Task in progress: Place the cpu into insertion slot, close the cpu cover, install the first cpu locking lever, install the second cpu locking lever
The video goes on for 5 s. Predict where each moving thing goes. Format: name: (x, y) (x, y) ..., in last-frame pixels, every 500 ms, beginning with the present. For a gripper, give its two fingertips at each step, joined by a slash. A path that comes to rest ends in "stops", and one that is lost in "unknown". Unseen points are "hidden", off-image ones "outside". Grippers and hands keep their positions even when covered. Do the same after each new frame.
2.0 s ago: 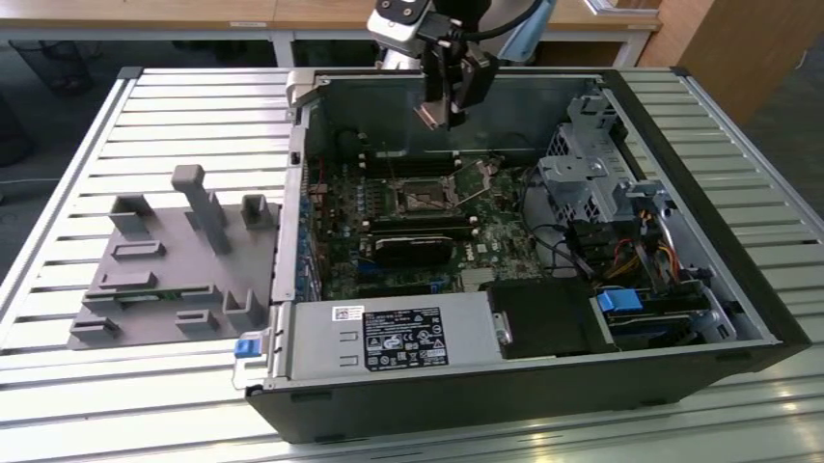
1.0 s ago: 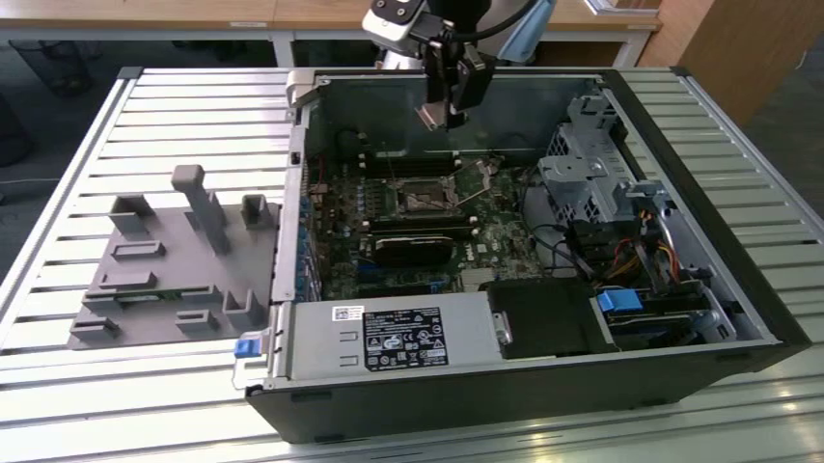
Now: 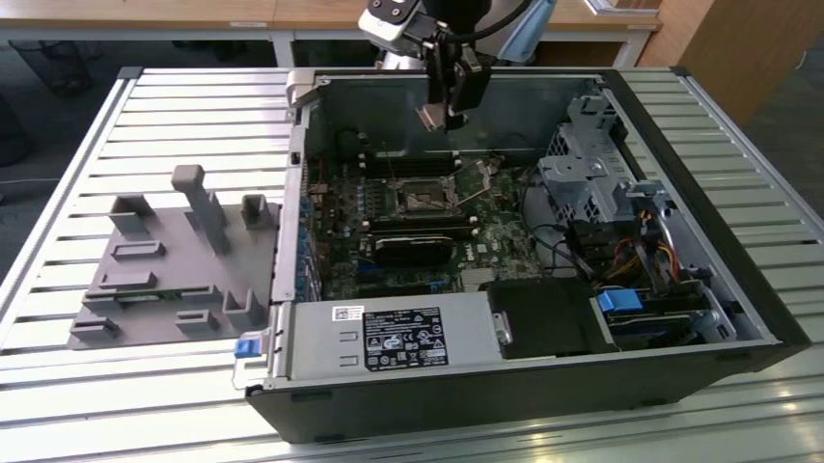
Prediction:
silver cpu: (439, 114) (439, 116) (439, 117) (439, 118) (439, 120) (439, 122) (439, 124) (439, 126) (439, 129) stops
gripper: (451, 141)/(437, 118) (450, 142)/(437, 118) (450, 143)/(438, 119) (449, 145)/(438, 121) (449, 146)/(439, 122) (448, 147)/(439, 123) (448, 150)/(439, 125) (447, 152)/(439, 128) (447, 154)/(440, 129) stops

